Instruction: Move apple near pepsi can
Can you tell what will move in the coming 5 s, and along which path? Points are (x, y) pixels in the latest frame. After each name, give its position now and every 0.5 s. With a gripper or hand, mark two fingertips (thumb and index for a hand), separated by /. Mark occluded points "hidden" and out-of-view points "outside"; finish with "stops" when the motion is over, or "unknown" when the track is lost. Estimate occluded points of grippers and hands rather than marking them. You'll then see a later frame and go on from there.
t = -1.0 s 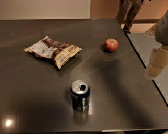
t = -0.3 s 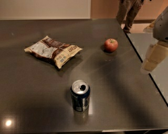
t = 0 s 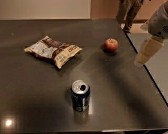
robot gripper: (137, 64)/(141, 28) (126, 59)/(134, 28) (120, 57)/(129, 29) (115, 56)/(124, 32) (111, 56)/(119, 34) (110, 55)/(117, 34) (108, 54)/(114, 35) (108, 53)/(114, 36) (108, 53)/(114, 37) (109, 50)/(112, 41) (111, 50)/(114, 40)
human hand on the left: outside outside outside outside outside outside (115, 11)/(111, 13) (119, 7)/(116, 9) (122, 5)/(120, 7) (125, 4)/(124, 6) (132, 6)/(130, 8)

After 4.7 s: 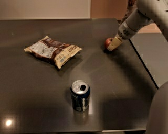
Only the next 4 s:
red apple: (112, 44) (114, 45) (115, 52) (114, 63) (111, 75) (108, 87) (106, 95) (105, 99) (103, 101)
robot gripper: (109, 49)/(112, 41) (112, 51)/(115, 40) (114, 59)/(116, 46) (115, 72)/(115, 55) (113, 86)/(111, 66) (110, 99)/(107, 76) (109, 108)/(105, 83) (107, 113)/(103, 87) (105, 114)/(101, 88)
human hand on the left: (133, 5)/(131, 7) (131, 7)/(129, 9) (131, 8)/(129, 10) (131, 9)/(129, 11) (132, 8)/(131, 10) stops

